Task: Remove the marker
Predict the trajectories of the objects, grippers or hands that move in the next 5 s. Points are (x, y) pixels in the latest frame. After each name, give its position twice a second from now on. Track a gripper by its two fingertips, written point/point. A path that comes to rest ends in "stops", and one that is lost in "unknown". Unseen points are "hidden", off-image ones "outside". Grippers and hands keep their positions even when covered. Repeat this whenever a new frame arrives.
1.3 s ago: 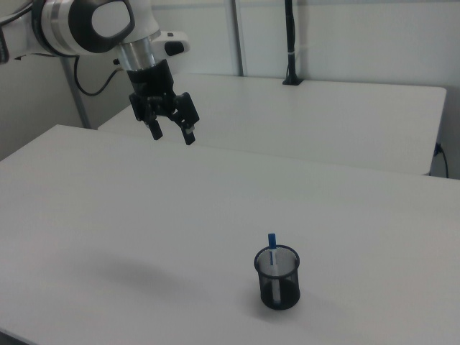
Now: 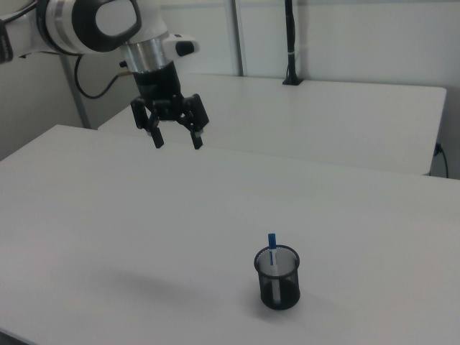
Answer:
blue and white marker: (275, 269) (275, 269) (275, 269) (274, 269) (273, 269) (272, 269) (272, 266) (274, 257) (254, 210) (218, 206) (178, 214)
gripper: (198, 147)/(163, 146) (245, 176)/(204, 178) (284, 232)/(246, 230) (275, 232)/(256, 228) (280, 236)/(262, 232) (275, 235)/(269, 234) (276, 236)/(270, 234) (280, 228)/(274, 227) (263, 174)/(256, 173) (205, 141)/(199, 140) (186, 185)/(181, 182)

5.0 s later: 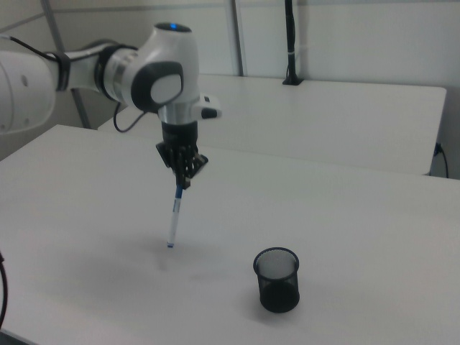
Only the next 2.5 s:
blue and white marker: (175, 215) (184, 232) (193, 250) (199, 261) (200, 260) (206, 258)
gripper: (187, 187)/(182, 185) (206, 217)/(202, 215) (211, 221)/(205, 219) (223, 221)/(202, 213) (230, 203)/(202, 195) (206, 152)/(176, 146)

